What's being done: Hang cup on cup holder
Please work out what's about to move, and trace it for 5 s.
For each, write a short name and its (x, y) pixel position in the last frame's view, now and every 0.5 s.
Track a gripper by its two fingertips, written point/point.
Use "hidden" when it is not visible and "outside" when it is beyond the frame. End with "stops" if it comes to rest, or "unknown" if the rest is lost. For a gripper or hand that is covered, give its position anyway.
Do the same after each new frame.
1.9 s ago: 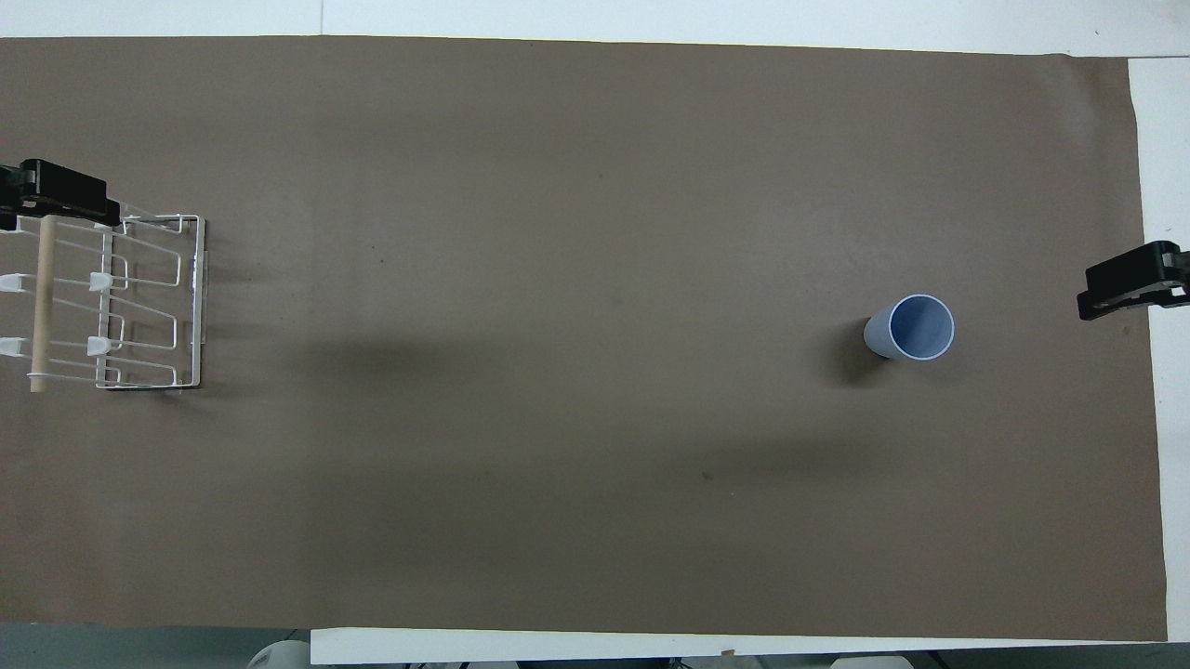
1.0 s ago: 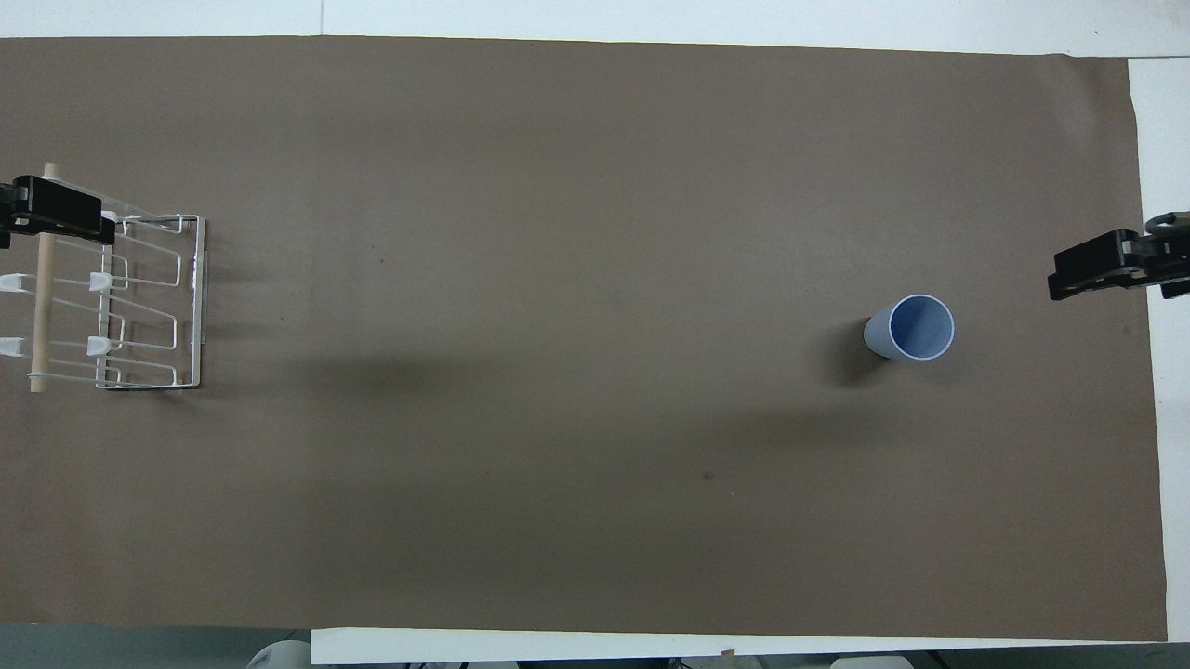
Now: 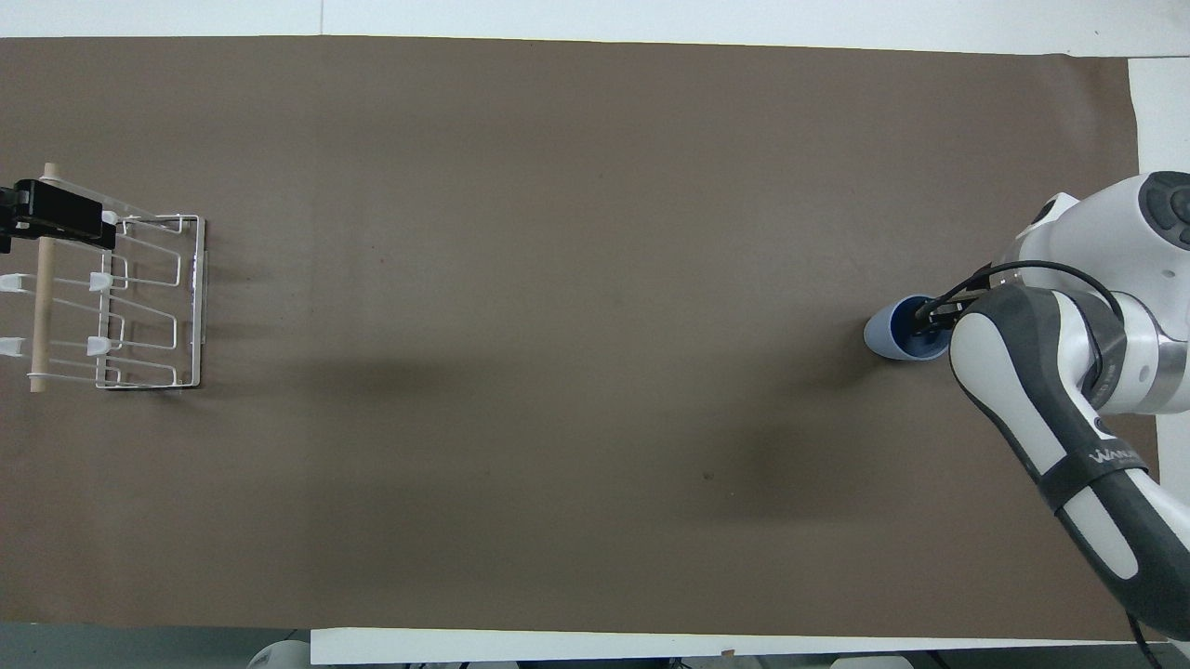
blue plastic cup: (911, 329) (910, 328) (882, 311) (752, 294) (603, 288) (557, 282) (533, 280) (527, 290) stops
robot's left gripper: (102, 235)/(4, 240) (102, 235)/(4, 240) (102, 235)/(4, 240) (102, 236)/(4, 240) (92, 248)/outside (148, 252)/(57, 293) (350, 221)/(312, 305) (461, 245)/(443, 336) (495, 252)/(483, 343) (508, 247)/(501, 333) (513, 256)/(508, 324)
robot's right gripper: (971, 317)/(912, 325) (933, 322)/(928, 323) (909, 306)/(905, 307) (789, 299)/(787, 298) (612, 302)/(610, 300) (564, 306)/(562, 303) (563, 308)/(561, 305) (553, 318)/(551, 316) (554, 319)/(552, 316) (553, 319)/(552, 316) (560, 314)/(551, 301)

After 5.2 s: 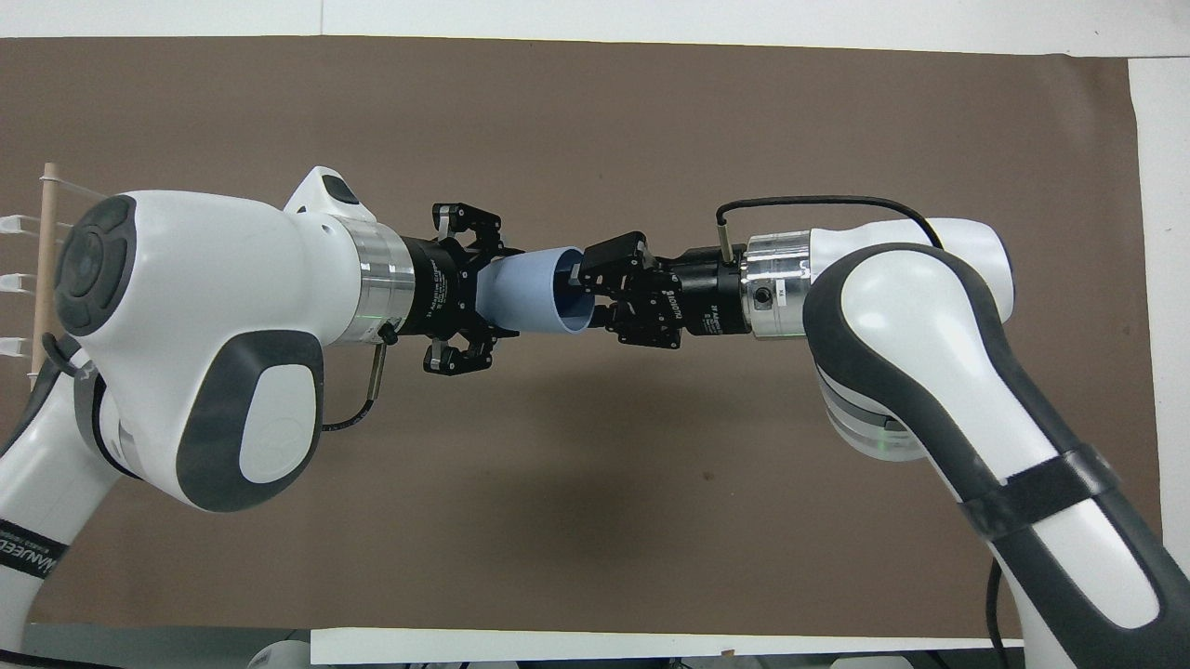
blue plastic cup: (530, 292) (429, 277) (232, 256) (67, 184) (26, 153) (32, 149) hidden hidden hidden hidden hidden
robot's left gripper: (513, 255)/(508, 324) (410, 247)/(404, 312) (202, 220)/(185, 283) (26, 151)/(3, 217) outside (38, 122)/outside (45, 147)/(6, 200) (76, 173)/(37, 223) (85, 171)/(46, 220) (99, 165)/(49, 229) (96, 148)/(51, 216)
robot's right gripper: (572, 314)/(552, 284) (719, 294)/(670, 261) (899, 265)/(833, 247) (1116, 261)/(1012, 254) (1186, 296)/(1072, 285) outside/(1080, 291) outside/(1085, 293) outside/(1101, 295) stops

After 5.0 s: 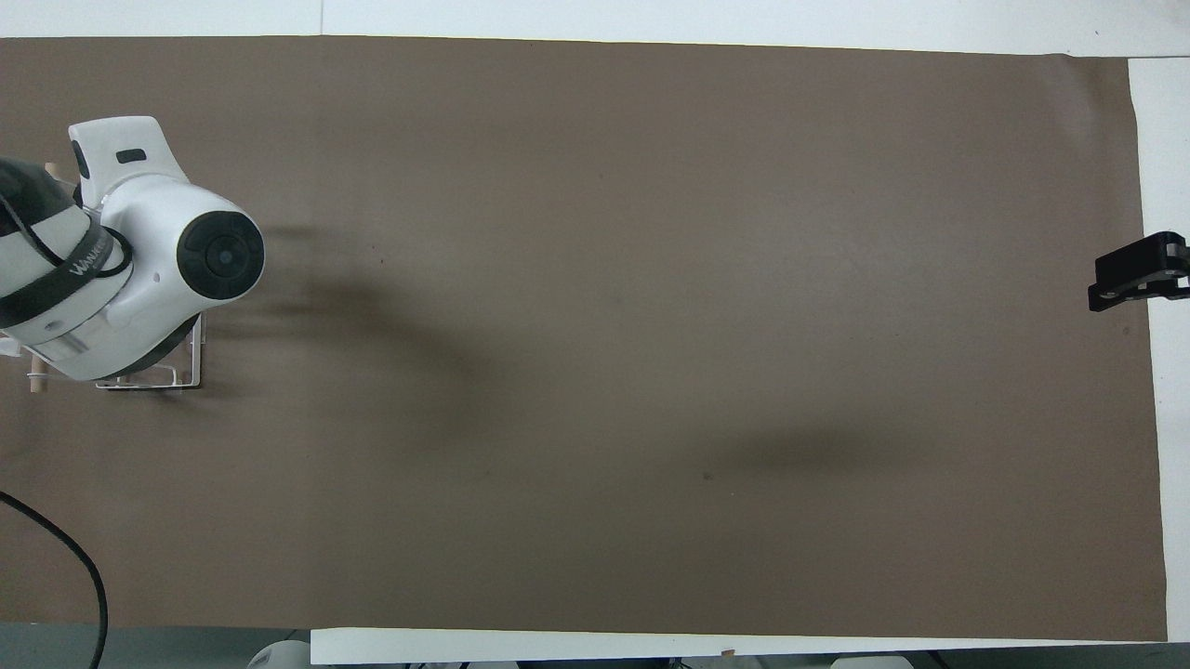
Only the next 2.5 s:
robot's left gripper: (96, 150)/(51, 218) (94, 121)/(45, 192) (108, 149)/(44, 217) (128, 215)/(33, 244) (141, 233)/(46, 237) (114, 216)/(15, 222)

